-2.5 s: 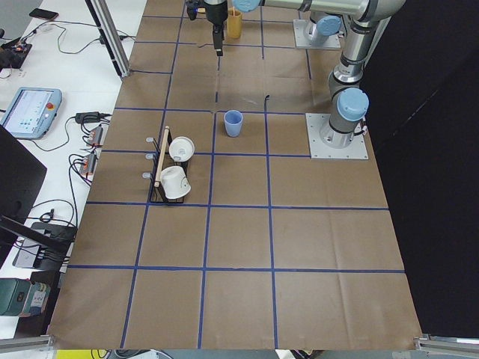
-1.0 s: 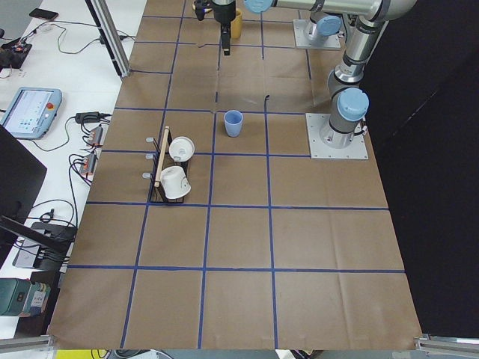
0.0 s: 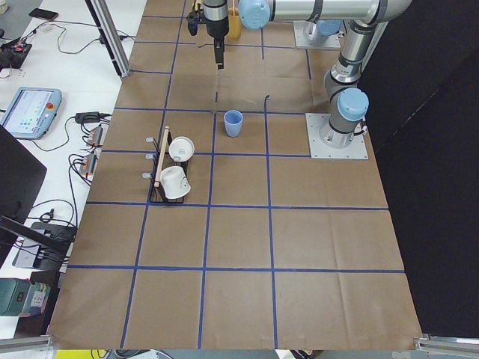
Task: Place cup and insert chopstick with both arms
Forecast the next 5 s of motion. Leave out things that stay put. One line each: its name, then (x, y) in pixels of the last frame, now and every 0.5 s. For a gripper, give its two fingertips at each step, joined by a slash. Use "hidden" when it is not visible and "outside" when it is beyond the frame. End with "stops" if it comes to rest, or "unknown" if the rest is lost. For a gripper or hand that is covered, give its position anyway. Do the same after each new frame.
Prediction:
light blue cup: (234, 123) (234, 123) (234, 123) (234, 123) (230, 116) (223, 102) (216, 88) (216, 70) stops
black robot gripper: (220, 69)/(220, 64) (222, 100)/(222, 95) (224, 125)/(224, 118) (229, 129)/(229, 124) (228, 122)/(228, 118) (223, 106)/(223, 101) (218, 90)/(217, 85) (219, 71)/(218, 67) (219, 64)/(219, 59) (216, 62)/(216, 57) (214, 59)/(214, 55)

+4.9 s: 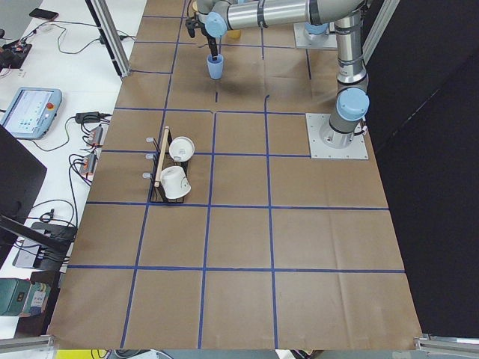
black robot gripper: (214, 61)/(214, 56) (213, 53)/(213, 49) (213, 48)/(213, 44) (220, 52)/(220, 48) (226, 56)/(226, 52) (230, 59)/(230, 54) stops

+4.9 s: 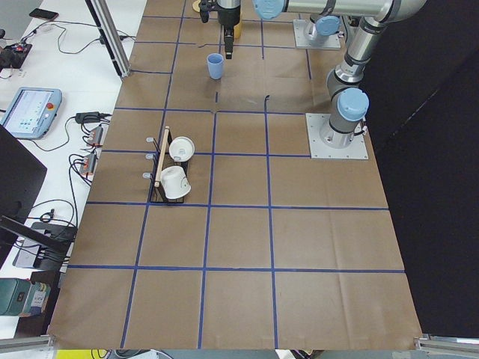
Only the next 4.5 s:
pink chopstick: hidden hidden (223, 36) (221, 41) (218, 47) (214, 52) (208, 53) stops

